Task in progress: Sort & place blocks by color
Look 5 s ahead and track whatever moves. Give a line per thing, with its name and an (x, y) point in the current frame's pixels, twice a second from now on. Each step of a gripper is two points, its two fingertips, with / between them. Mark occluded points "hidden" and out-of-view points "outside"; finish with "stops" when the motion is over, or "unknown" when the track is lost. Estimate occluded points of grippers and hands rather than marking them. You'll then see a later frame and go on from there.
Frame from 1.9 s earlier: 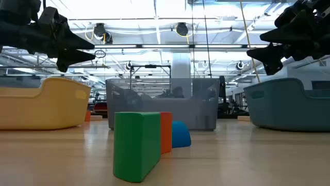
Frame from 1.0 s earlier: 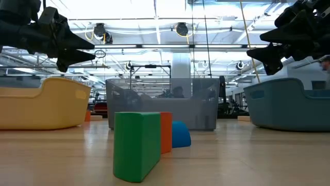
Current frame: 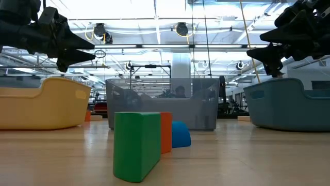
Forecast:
robot's right gripper: (261, 41)/(249, 55) (261, 41)/(249, 55) (261, 41)/(249, 55) (261, 41)/(249, 55) (261, 41)/(249, 55) (261, 41)/(249, 55) (258, 31)/(246, 44) (258, 28)/(246, 41) (260, 2)/(247, 17) (259, 2)/(247, 19) outside/(241, 12)

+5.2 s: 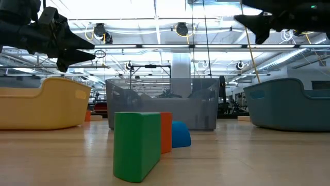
plain wooden block: (245, 118) (245, 118) (245, 118) (245, 118) (245, 118) (242, 114) (223, 93) (205, 72) (193, 64) (190, 75) (187, 84)
robot's right gripper: (239, 4)/(234, 17) (222, 35)/(225, 41) (233, 79)/(241, 81) (239, 103)/(247, 104) (240, 112)/(247, 113) (240, 119)/(247, 119) (237, 113)/(240, 113) (198, 59)/(200, 63) (186, 62)/(187, 65) (183, 77)/(185, 80) (183, 82)/(185, 84)

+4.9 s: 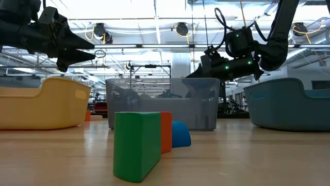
robot's left gripper: (96, 57)/(95, 48) (96, 57)/(95, 48) (96, 57)/(95, 48) (98, 39)/(97, 28) (96, 21)/(93, 8) (99, 12)/outside (106, 19)/(101, 4) (105, 16)/(99, 1) (103, 13)/outside (101, 15)/outside (103, 17)/(95, 1)
robot's right gripper: (183, 81)/(185, 83) (183, 81)/(186, 84) (181, 73)/(184, 77) (192, 58)/(194, 63) (213, 54)/(214, 59) (227, 68)/(229, 71) (226, 56)/(229, 60) (253, 93)/(261, 93) (259, 108)/(268, 106) (262, 122)/(273, 122) (258, 121)/(267, 121)

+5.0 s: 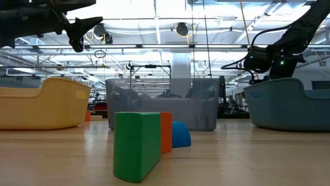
robot's left gripper: (103, 17)/(95, 1) (103, 17)/(96, 1) (103, 17)/(96, 1) (103, 20)/(96, 4) (103, 22)/(96, 6) (103, 22)/(96, 6) (103, 22)/(96, 6) (103, 23)/(97, 7) (104, 27)/(100, 12) (105, 33)/(101, 20) (107, 37)/(105, 25)
robot's right gripper: (258, 121)/(267, 121) (249, 118)/(257, 119) (241, 105)/(250, 108) (234, 92)/(241, 93) (240, 97)/(248, 100) (235, 111)/(243, 112) (238, 117)/(244, 117) (236, 97)/(243, 99) (241, 104)/(250, 108) (247, 103)/(257, 108) (247, 106)/(258, 111)

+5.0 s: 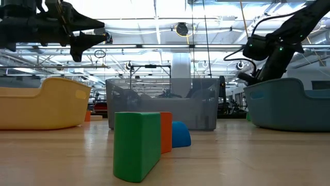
green triangular block: (253, 117) (253, 117) (253, 117) (253, 117) (253, 117) (253, 117) (252, 117) (249, 117) (247, 116) stops
robot's right gripper: (247, 106)/(258, 111) (239, 109)/(249, 112) (232, 102)/(242, 105) (229, 93)/(238, 96) (226, 90)/(235, 93) (238, 103)/(248, 105) (251, 108)/(263, 111) (241, 107)/(252, 112) (236, 105)/(242, 106) (242, 109)/(238, 104) (251, 113)/(243, 108)

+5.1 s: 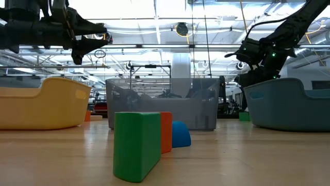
robot's left gripper: (109, 42)/(107, 30) (109, 43)/(108, 31) (109, 43)/(108, 31) (109, 43)/(108, 32) (109, 44)/(108, 32) (109, 44)/(108, 32) (109, 44)/(108, 32) (109, 44)/(108, 32) (109, 44)/(108, 32) (108, 48)/(108, 36) (108, 50)/(108, 38)
robot's right gripper: (252, 115)/(243, 109) (251, 117)/(242, 111) (253, 116)/(244, 110) (240, 100)/(232, 94) (256, 114)/(246, 111) (247, 114)/(239, 112) (247, 120)/(239, 118) (239, 108)/(236, 104) (237, 109)/(244, 107) (233, 108)/(242, 108) (235, 113)/(245, 114)

